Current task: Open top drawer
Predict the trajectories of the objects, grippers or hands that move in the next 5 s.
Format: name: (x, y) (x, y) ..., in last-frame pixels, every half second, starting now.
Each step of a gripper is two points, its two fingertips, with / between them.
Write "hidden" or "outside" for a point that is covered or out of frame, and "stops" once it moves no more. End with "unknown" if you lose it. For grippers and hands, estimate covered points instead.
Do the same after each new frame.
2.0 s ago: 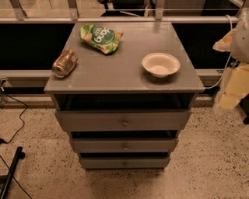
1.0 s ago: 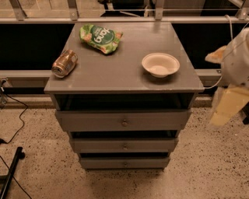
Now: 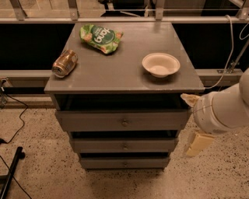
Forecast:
robot gripper: (181, 96)/(187, 155) (172, 100)/(180, 156) (162, 105)/(172, 156) (154, 108)/(165, 155) (151, 106)/(161, 149) (149, 107)/(155, 141) (149, 107)/(152, 135) (149, 109)/(152, 137) (149, 112)/(153, 138) (150, 109)/(156, 144) (151, 107)/(159, 150)

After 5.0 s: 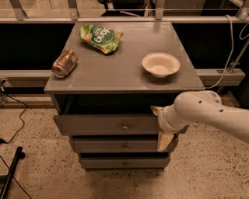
gray top drawer: (124, 117) (124, 118) (124, 119) (124, 122) (124, 129) (124, 130) (124, 130) (124, 130) (124, 130) (124, 130) (124, 133)
robot gripper: (151, 107)/(159, 150) (150, 109)/(156, 145) (149, 112)/(154, 140) (149, 118)/(153, 139) (151, 133)/(156, 148) (152, 126)/(159, 151) (153, 124)/(158, 139) (155, 124)/(157, 130) (156, 125)/(157, 128) (157, 131)/(158, 134) (157, 136)/(159, 139)

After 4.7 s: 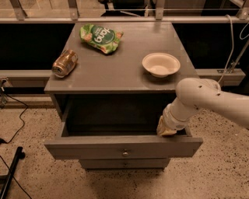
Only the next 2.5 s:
gray top drawer: (124, 130) (124, 135) (124, 137) (124, 139) stops
robot gripper: (157, 133)/(159, 136) (157, 138)/(158, 140) (156, 141)/(158, 144) (156, 144)/(158, 147) (155, 147)/(157, 150) (157, 144)/(159, 147)

